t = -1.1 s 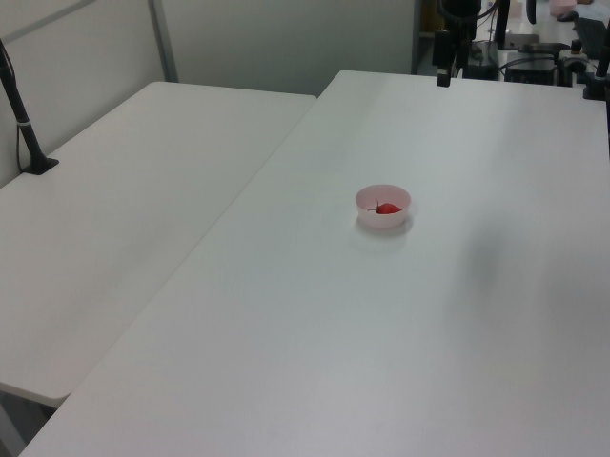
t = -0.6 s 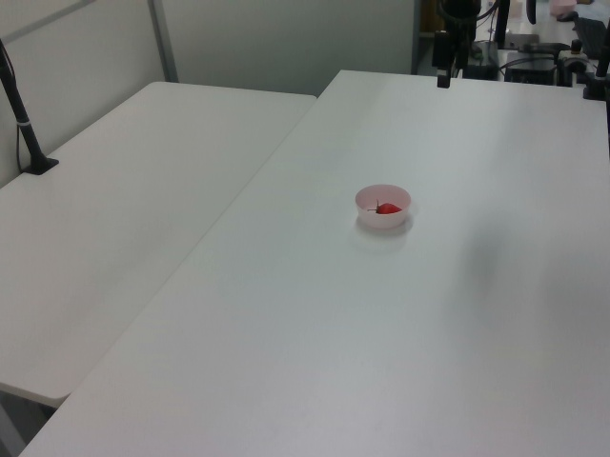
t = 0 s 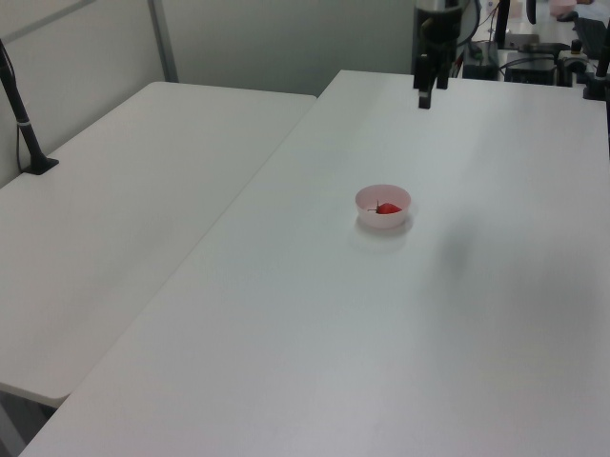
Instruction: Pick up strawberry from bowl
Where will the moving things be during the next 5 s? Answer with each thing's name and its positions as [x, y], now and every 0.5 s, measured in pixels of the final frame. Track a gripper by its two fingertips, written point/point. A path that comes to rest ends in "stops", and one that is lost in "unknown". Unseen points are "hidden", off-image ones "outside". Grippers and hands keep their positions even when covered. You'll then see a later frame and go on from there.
red strawberry: [388, 209] [388, 209] [388, 209] [388, 209] [388, 209] [388, 209] [388, 209] [386, 198] [394, 167] [408, 146] [407, 148]
robot gripper: [424, 108]/[441, 89] [396, 151]/[410, 130] [385, 184]/[394, 166] [380, 201]/[386, 185] [380, 211]/[385, 194] [383, 216]/[386, 202] [384, 216]/[387, 208] [383, 203]/[386, 195] [392, 173]/[394, 165] [405, 151]/[408, 144] [407, 152]/[411, 144]

